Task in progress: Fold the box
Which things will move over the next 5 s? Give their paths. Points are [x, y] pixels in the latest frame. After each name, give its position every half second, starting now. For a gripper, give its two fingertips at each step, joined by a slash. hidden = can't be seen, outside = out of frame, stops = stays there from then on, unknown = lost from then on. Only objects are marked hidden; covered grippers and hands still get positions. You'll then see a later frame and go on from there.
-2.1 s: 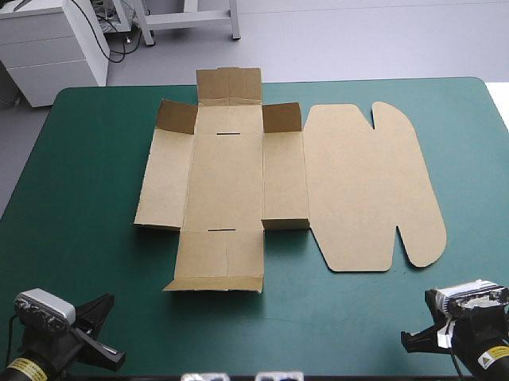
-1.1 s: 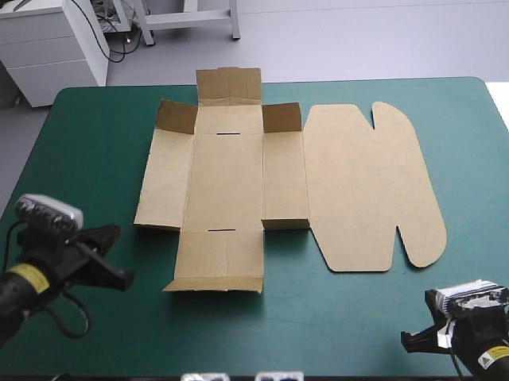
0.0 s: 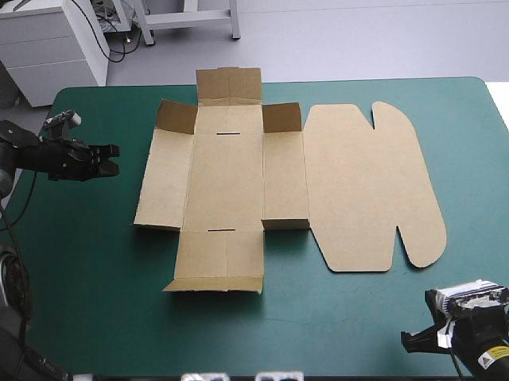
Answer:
brown cardboard box: [290, 182] [290, 182] [290, 182] [290, 182] [294, 182] [302, 174] [298, 164] [287, 156] [280, 153] [280, 155] [279, 157]
left gripper: [118, 167]/[118, 172] [134, 175]/[126, 183] [149, 183]/[135, 195] [164, 191]/[144, 206] [181, 189]/[169, 196] [190, 157]/[185, 159] [207, 124]/[203, 126] [227, 101]/[225, 105] [239, 90]/[239, 95] [241, 94]/[241, 99] [244, 98]/[244, 103]
right gripper: [426, 294]/[432, 291] [426, 294]/[432, 291] [426, 294]/[432, 291] [426, 294]/[432, 291] [427, 294]/[432, 291] [427, 294]/[433, 291] [427, 294]/[433, 291] [427, 294]/[433, 291] [427, 272]/[432, 268] [426, 218]/[431, 214] [426, 165]/[430, 160]

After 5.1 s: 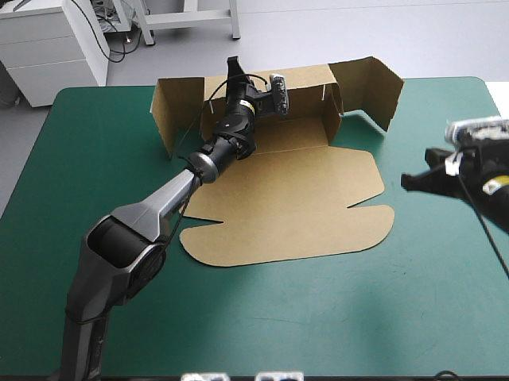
right gripper: [425, 155]/[430, 150] [396, 82]/[400, 77] [375, 83]/[379, 79] [376, 123]/[380, 120] [398, 149]/[401, 145] [409, 156]/[412, 152] [393, 115]/[396, 111] [377, 79]/[381, 75] [366, 99]/[370, 95] [359, 117]/[363, 114] [380, 114]/[384, 110]

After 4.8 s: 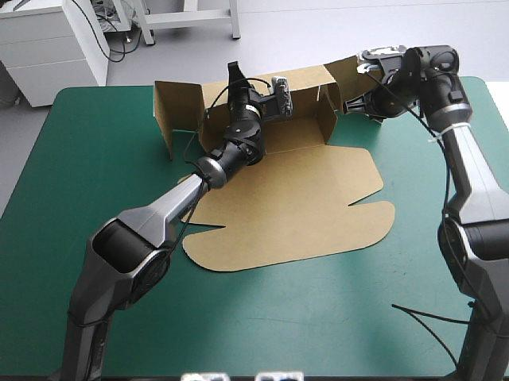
brown cardboard box: [278, 160] [278, 160] [278, 160] [278, 159] [282, 143] [260, 189] [260, 213] [272, 223] [290, 225] stops
left gripper: [246, 104]/[246, 109] [246, 104]/[246, 109] [246, 104]/[246, 109] [243, 102]/[243, 107] [226, 80]/[226, 85] [216, 101]/[216, 106] [227, 121]/[227, 126] [247, 136]/[247, 141] [259, 147]/[259, 152] stops
right gripper: [370, 117]/[374, 114] [390, 112]/[394, 108] [403, 137]/[407, 133] [405, 140]/[409, 136] [405, 139]/[409, 135] [405, 132]/[409, 128] [404, 129]/[408, 125] [403, 129]/[407, 125] [401, 123]/[405, 119] [383, 101]/[387, 97] [378, 107]/[382, 104]

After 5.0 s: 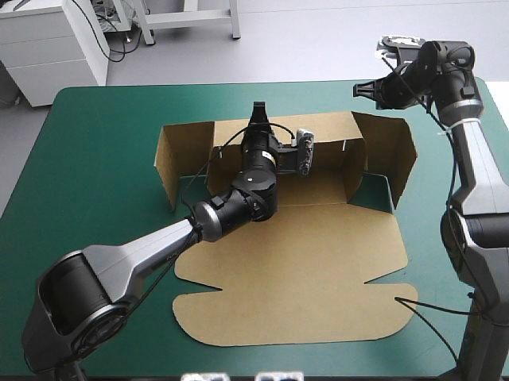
left gripper: [260, 148]/[260, 152] [260, 148]/[260, 152] [260, 148]/[260, 152] [262, 148]/[262, 152] [262, 148]/[262, 152] [262, 148]/[262, 152] [263, 147]/[263, 152] [263, 147]/[263, 152] [272, 148]/[272, 165] [283, 150]/[283, 181] [288, 148]/[290, 191]
right gripper: [378, 107]/[382, 104] [374, 114]/[378, 111] [375, 131]/[379, 128] [367, 156]/[370, 153] [364, 167]/[367, 164] [368, 174]/[374, 177] [356, 169]/[365, 171] [344, 164]/[355, 165] [342, 162]/[353, 162] stops

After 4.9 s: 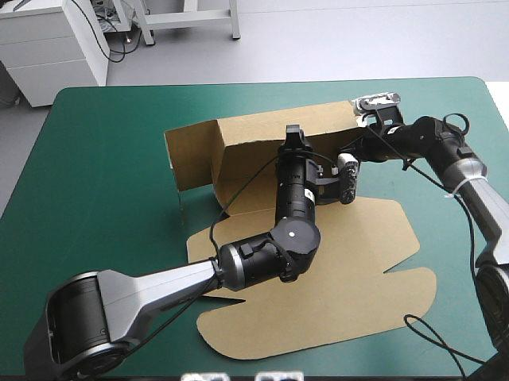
brown cardboard box: [298, 230] [298, 232] [297, 242] [278, 250] [269, 250] [273, 236] [270, 240] [270, 240] [268, 229] [266, 217] [262, 207]
left gripper: [292, 152]/[292, 194] [263, 129]/[276, 169] [124, 85]/[161, 106] [88, 123]/[102, 134] [74, 146]/[75, 151] [83, 150]/[84, 155] [85, 155]/[86, 160] [87, 159]/[88, 164] [77, 157]/[78, 162] [66, 156]/[69, 161] [67, 151]/[70, 156]
right gripper: [344, 160]/[352, 160] [343, 162]/[351, 161] [340, 162]/[348, 160] [335, 166]/[343, 165] [329, 162]/[337, 160] [321, 147]/[328, 146] [319, 137]/[341, 136] [325, 116]/[348, 115] [327, 123]/[344, 121] [329, 129]/[341, 127] [329, 132]/[336, 130]

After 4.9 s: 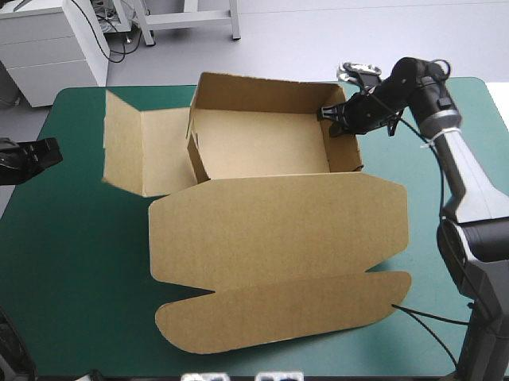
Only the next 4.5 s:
brown cardboard box: [264, 208] [257, 205] [251, 202] [247, 201] [245, 198] [255, 199] [236, 209] [224, 222] [236, 243] [248, 263]
left gripper: [58, 155]/[61, 160] [93, 139]/[95, 145] [127, 124]/[129, 130] [153, 115]/[155, 121] [152, 129]/[153, 135] [168, 141]/[169, 147] [146, 155]/[141, 161] [135, 170]/[126, 175] [162, 186]/[153, 189] [190, 202]/[180, 202]
right gripper: [331, 134]/[338, 132] [323, 126]/[330, 124] [315, 118]/[322, 116] [306, 112]/[313, 110] [301, 109]/[309, 107] [300, 110]/[307, 108] [283, 119]/[290, 117] [273, 132]/[281, 131] [289, 161]/[297, 160] [305, 190]/[313, 189]

